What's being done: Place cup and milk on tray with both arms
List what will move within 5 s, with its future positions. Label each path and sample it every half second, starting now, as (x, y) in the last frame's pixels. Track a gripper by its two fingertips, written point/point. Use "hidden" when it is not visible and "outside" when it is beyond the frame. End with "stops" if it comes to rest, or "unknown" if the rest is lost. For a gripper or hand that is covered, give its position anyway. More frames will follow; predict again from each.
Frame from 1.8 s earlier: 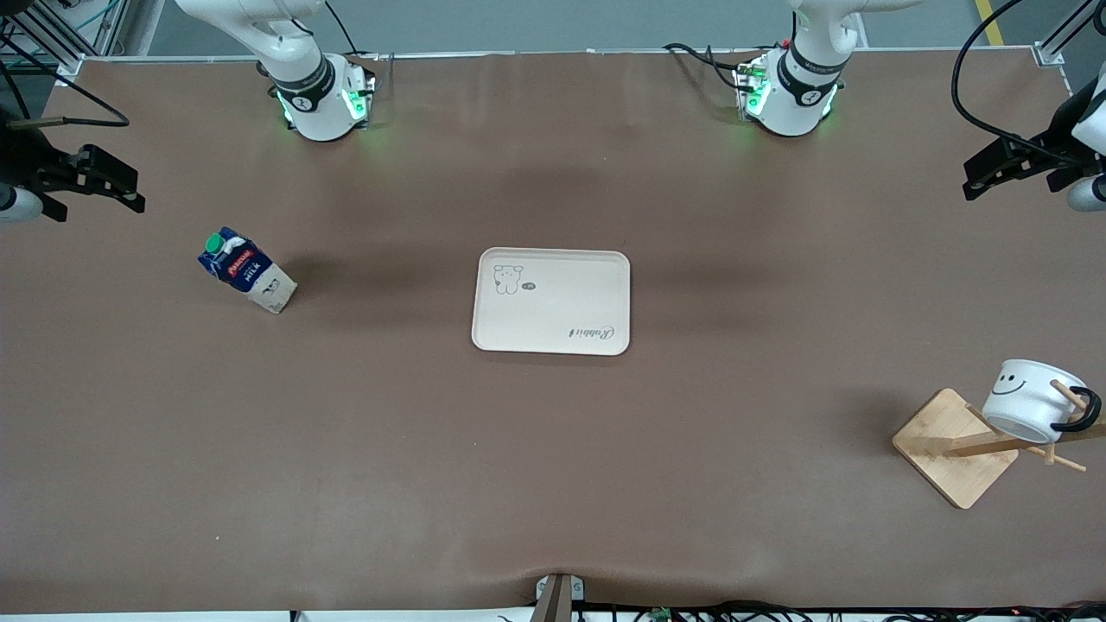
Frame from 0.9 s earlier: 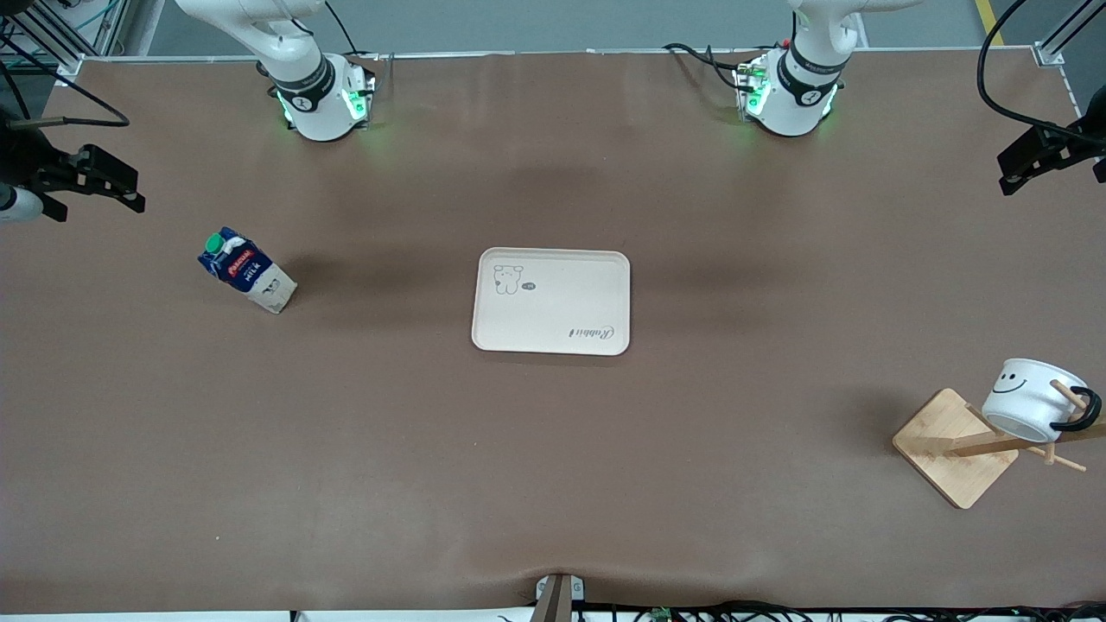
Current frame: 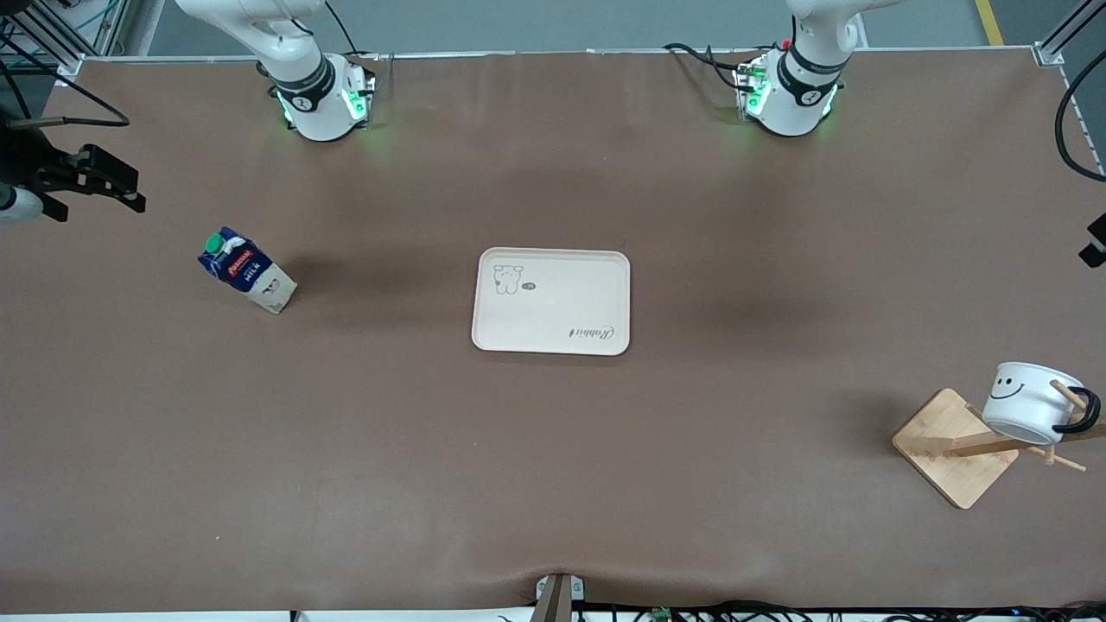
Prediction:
robot's left gripper: (1088, 262)/outside (1075, 297)/outside (1050, 321)/(1089, 303) (1042, 349)/(1068, 332) (1034, 373)/(1052, 360) (1029, 379)/(1040, 373) (1024, 380)/(1030, 376) (1022, 384)/(1024, 383) (1020, 385)/(1022, 384) (1015, 386)/(1017, 385) (1010, 378)/(1011, 378)
robot's right gripper: (73, 215)/(144, 206) (74, 215)/(145, 206) (74, 215)/(145, 207) (79, 219)/(150, 211) (90, 229)/(159, 220) (134, 255)/(195, 246) (126, 251)/(185, 249) (135, 247)/(191, 257) (180, 237)/(228, 262) (189, 241)/(233, 264) (203, 237)/(245, 260)

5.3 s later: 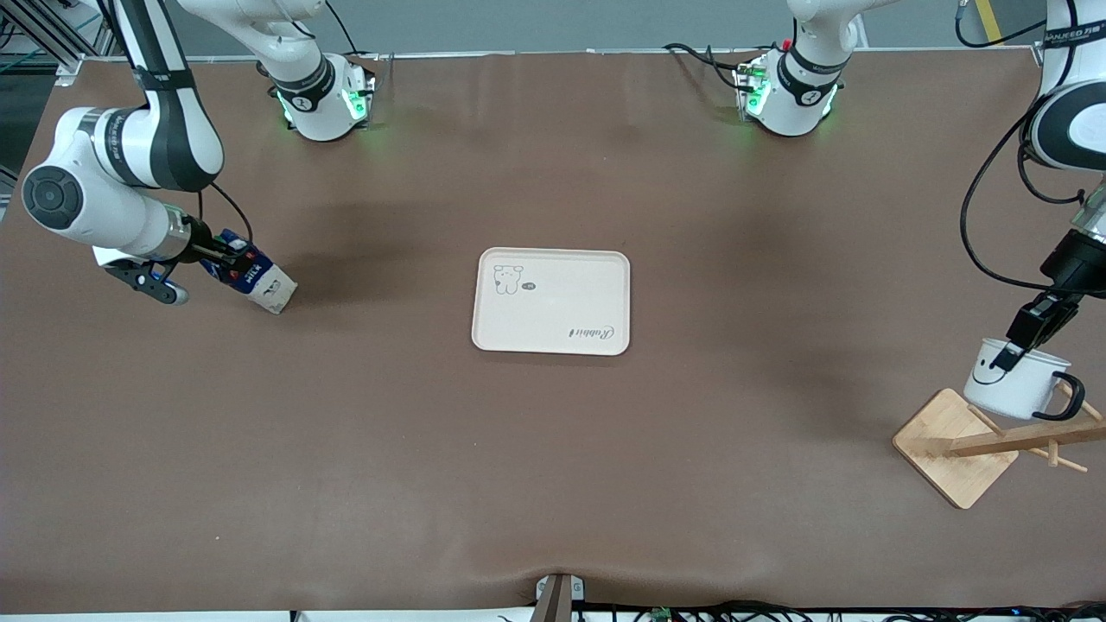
blue and white milk carton: (249, 271) (249, 266) (251, 256) (244, 250) (234, 249) (244, 251) (279, 243) (313, 241) (361, 248) (439, 265) (473, 287)
white smiley mug: (1020, 380) (987, 358) (957, 332) (896, 309) (807, 289) (706, 269) (650, 268) (614, 271) (603, 270) stops
robot's left gripper: (1004, 367)/(1005, 366) (977, 348)/(979, 347) (945, 327)/(947, 326) (904, 314)/(906, 312) (801, 300)/(803, 297) (691, 280)/(692, 277) (635, 285)/(637, 282) (600, 293)/(601, 289) (591, 288)/(592, 285) (591, 295)/(592, 292) (590, 309)/(598, 286)
robot's right gripper: (219, 246)/(250, 263) (224, 246)/(247, 258) (230, 233)/(252, 243) (209, 224)/(233, 234) (187, 222)/(213, 232) (196, 228)/(224, 235) (239, 220)/(270, 223) (272, 216)/(303, 219) (331, 229)/(362, 233) (410, 237)/(440, 241) (451, 266)/(478, 270)

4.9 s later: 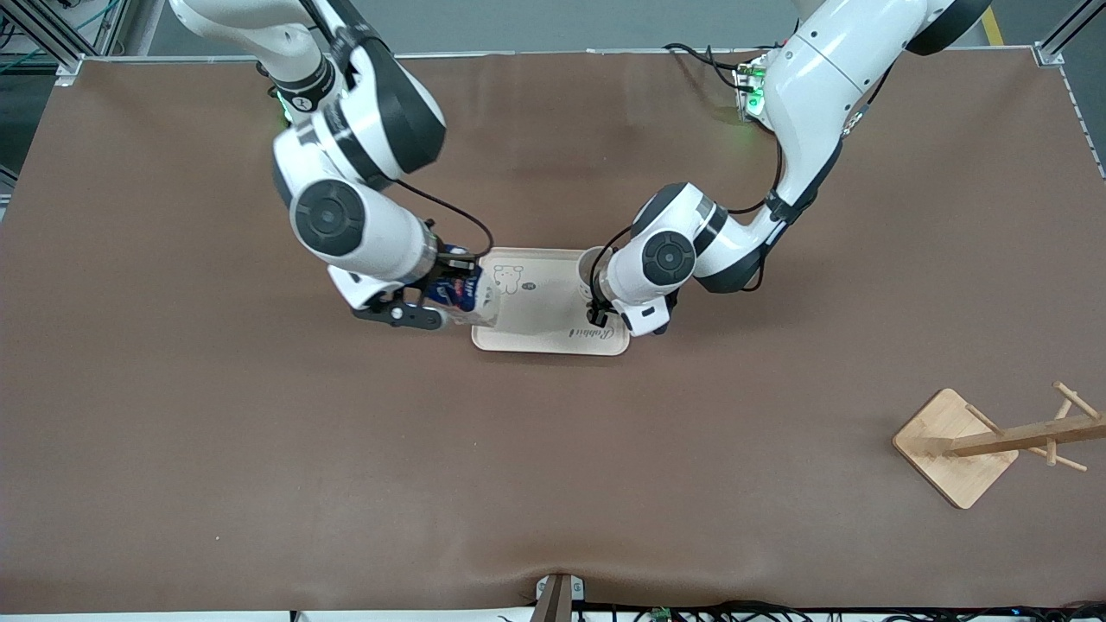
blue and white milk carton: (463, 290) (507, 276) (532, 273) stops
robot's left gripper: (591, 303)/(597, 287) (598, 340)/(610, 296) (657, 377)/(667, 328) (735, 394)/(746, 341) (839, 374)/(862, 322) (900, 332)/(945, 291) (951, 261)/(1021, 238) (960, 213)/(1033, 203) (928, 205)/(1000, 200) stops
robot's right gripper: (437, 267)/(464, 271) (479, 251)/(505, 255) (503, 250)/(529, 252) (517, 254)/(549, 259) (505, 258)/(552, 265) (500, 265)/(551, 273) (444, 268)/(501, 281) (316, 264)/(377, 278) (126, 239)/(196, 238) (85, 213)/(150, 200) (91, 195)/(159, 188)

